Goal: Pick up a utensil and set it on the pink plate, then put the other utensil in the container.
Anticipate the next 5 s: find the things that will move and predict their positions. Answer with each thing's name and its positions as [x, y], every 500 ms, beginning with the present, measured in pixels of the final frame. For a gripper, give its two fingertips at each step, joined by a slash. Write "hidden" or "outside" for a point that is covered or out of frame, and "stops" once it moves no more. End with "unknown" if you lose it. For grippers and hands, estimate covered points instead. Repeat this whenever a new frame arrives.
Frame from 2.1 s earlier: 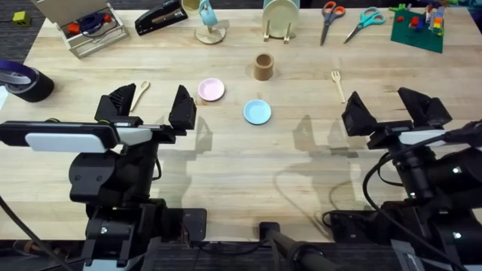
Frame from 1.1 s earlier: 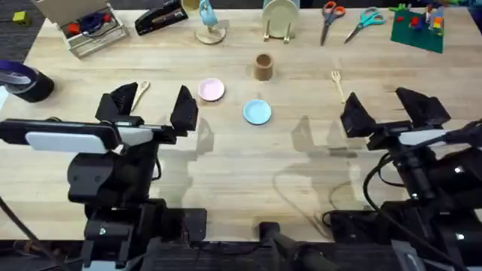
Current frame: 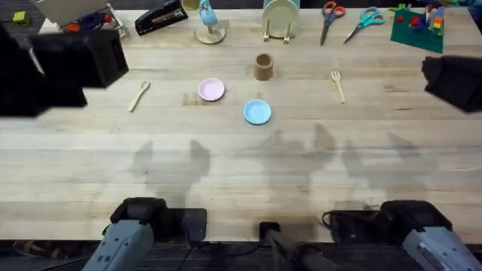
left gripper: [47, 47]/[125, 68] [113, 41]/[151, 60] [110, 41]/[147, 61] [109, 42]/[146, 61] [107, 47]/[144, 67] [94, 54]/[131, 73] [111, 73]/[144, 82] [121, 81]/[153, 91] [125, 87]/[156, 97] [131, 90]/[150, 97] [138, 93]/[145, 96]
right gripper: [425, 63]/[479, 59] [407, 57]/[449, 48] stops

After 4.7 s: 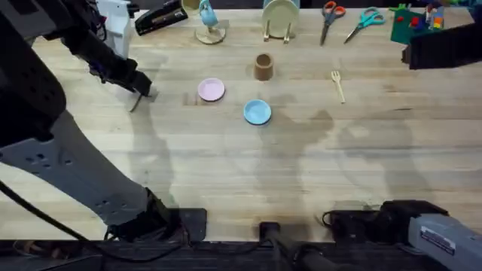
wooden spoon: [140, 96] [141, 96] [142, 99] [146, 66] [191, 74] [200, 72] [204, 81] [208, 85] [210, 88] stops
left gripper: [134, 92]/[147, 96] [140, 94]/[144, 96] [142, 96]/[145, 97] [146, 64]/[150, 66] [191, 72]/[195, 74] [200, 69]/[203, 72] [205, 78]/[209, 81] [209, 83]/[212, 85] [211, 86]/[214, 88] stops

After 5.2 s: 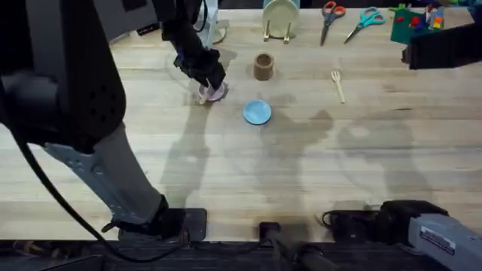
left gripper: [207, 87]/[217, 90] [198, 83]/[224, 90] [197, 63]/[221, 74] [183, 71]/[219, 94] [168, 80]/[216, 113] [178, 89]/[223, 126] [195, 94]/[231, 132] [202, 92]/[234, 133] [208, 90]/[236, 134] stops
right gripper: [405, 59]/[447, 50] [405, 59]/[447, 50] [405, 59]/[447, 50] [405, 59]/[447, 50] [405, 59]/[447, 50] [405, 59]/[447, 50] [405, 59]/[447, 50] [405, 59]/[447, 50] [405, 59]/[447, 50] [387, 64]/[431, 53] [361, 66]/[402, 60]

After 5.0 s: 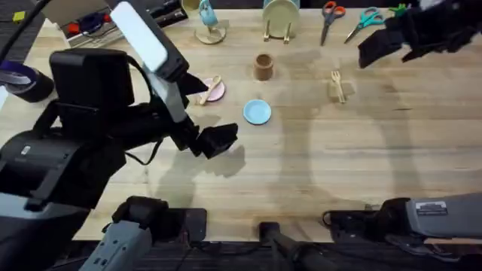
wooden fork: [338, 86] [338, 86] [338, 86] [338, 86] [338, 86] [338, 86] [338, 86] [337, 86] [336, 86] [335, 84] [340, 71]
right gripper: [361, 66]/[402, 60] [348, 70]/[384, 66] [332, 79]/[365, 75] [322, 85]/[354, 82] [321, 85]/[353, 82] [320, 86]/[352, 83] [321, 86]/[349, 83] [325, 85]/[344, 83] [329, 85]/[340, 84] [333, 82]/[338, 82] [338, 68]/[343, 69]

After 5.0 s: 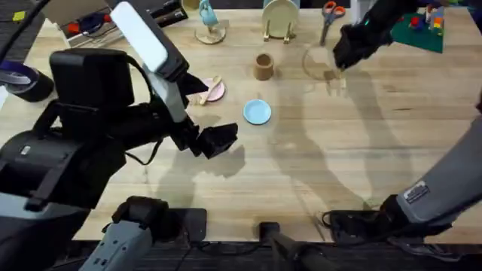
wooden fork: [340, 71] [355, 29] [340, 20] [336, 5] [316, 4] [292, 12] [284, 17] [279, 25] [272, 32] [270, 35] [269, 38]
right gripper: [338, 68]/[343, 69] [352, 29]/[356, 30] [335, 11]/[340, 11] outside outside [291, 6]/[293, 3] [283, 14]/[285, 11] [278, 23]/[279, 20] [272, 30]/[273, 27] [269, 34]/[271, 31] [267, 38]/[269, 35]

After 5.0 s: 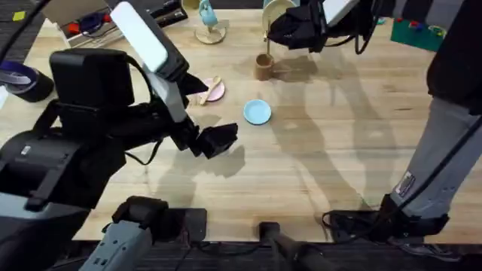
wooden fork: [269, 38] [268, 42] [267, 44] [267, 44] [267, 44] [267, 44] [266, 45] [264, 52] [258, 63] stops
right gripper: [267, 38]/[269, 35] [266, 44]/[268, 41] [265, 46]/[267, 43] [264, 47]/[267, 44] [264, 47]/[267, 44] [264, 47]/[267, 44] [264, 50]/[266, 47] [263, 56]/[265, 53] [264, 64]/[261, 46] [264, 54]/[261, 32] [267, 48]/[264, 27]

